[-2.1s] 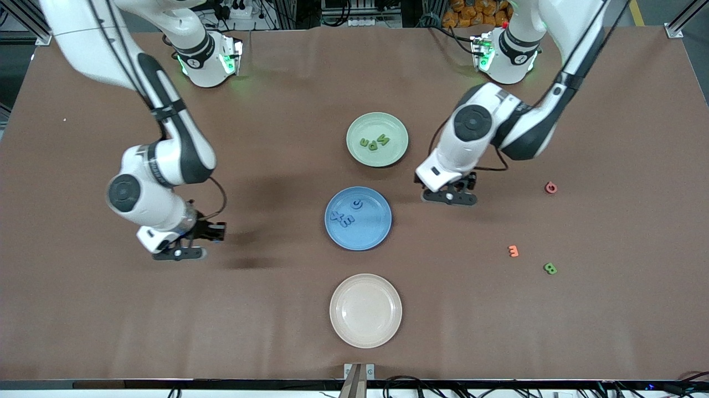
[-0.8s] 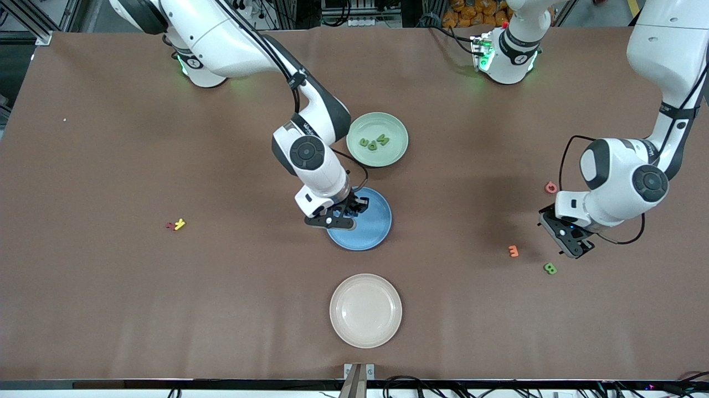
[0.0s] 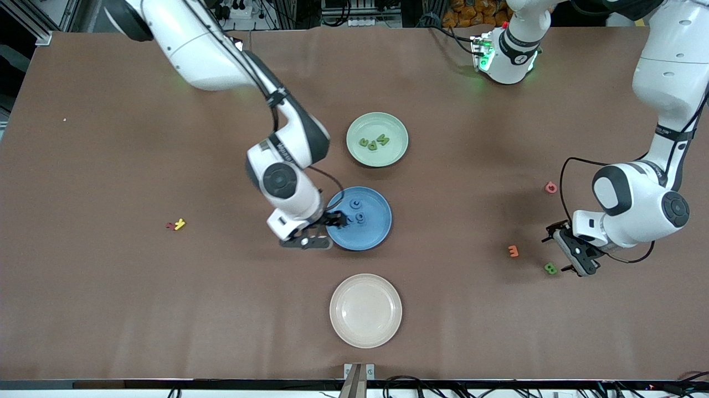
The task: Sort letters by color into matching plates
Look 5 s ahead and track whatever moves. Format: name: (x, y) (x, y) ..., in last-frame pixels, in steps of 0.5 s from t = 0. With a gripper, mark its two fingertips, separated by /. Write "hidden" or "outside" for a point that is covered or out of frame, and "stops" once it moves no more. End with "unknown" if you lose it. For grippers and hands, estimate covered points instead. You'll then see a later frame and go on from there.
robot's left gripper: (545, 242)/(563, 268) (538, 245)/(556, 271) (540, 246)/(557, 272) (540, 250)/(555, 276) (540, 254)/(555, 280) (542, 260)/(551, 277) (543, 261)/(551, 276) (543, 261)/(551, 276) (547, 264)/(552, 275) (547, 264)/(552, 275) (535, 260)/(541, 270)
robot's right gripper: (310, 224)/(340, 224) (234, 257)/(265, 259) (139, 270)/(173, 268) (79, 249)/(116, 248) (51, 190)/(92, 190) (19, 143)/(66, 144) (4, 137)/(53, 140) (7, 154)/(54, 161) (9, 160)/(55, 166) stops

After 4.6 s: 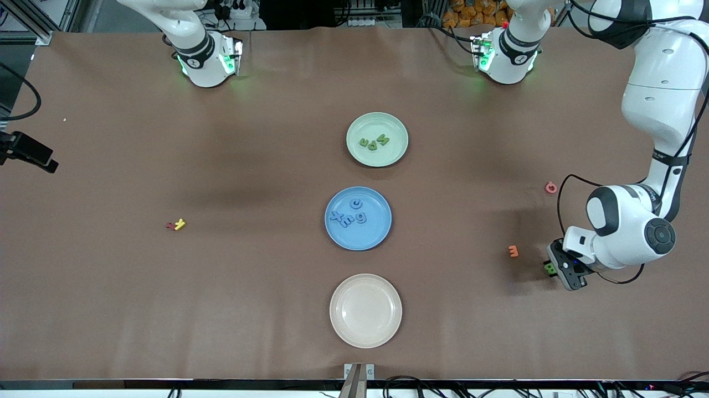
green letter B: (549, 269) hidden hidden hidden hidden hidden hidden hidden (373, 128) stops
robot's left gripper: (546, 264)/(552, 275) (528, 257)/(535, 267) (481, 234)/(490, 242) (432, 184)/(443, 189) (387, 136)/(398, 138) (367, 114)/(378, 115) (369, 116)/(380, 117) (361, 123)/(389, 126) (397, 162)/(429, 165) (467, 181)/(504, 185) (520, 191)/(559, 190)
robot's right gripper: (7, 161)/(54, 168) (8, 161)/(54, 168) (7, 162)/(53, 170) (8, 164)/(54, 171) (11, 165)/(56, 172) (12, 165)/(58, 173) (13, 166)/(58, 173) (14, 167)/(60, 174) stops

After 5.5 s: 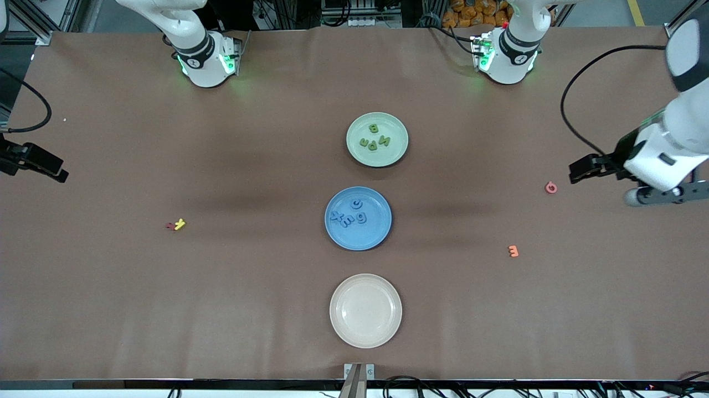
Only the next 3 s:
robot's left gripper: (571, 180)/(613, 176) (604, 164)/(649, 157) (603, 145)/(651, 139) (603, 159)/(649, 152) stops

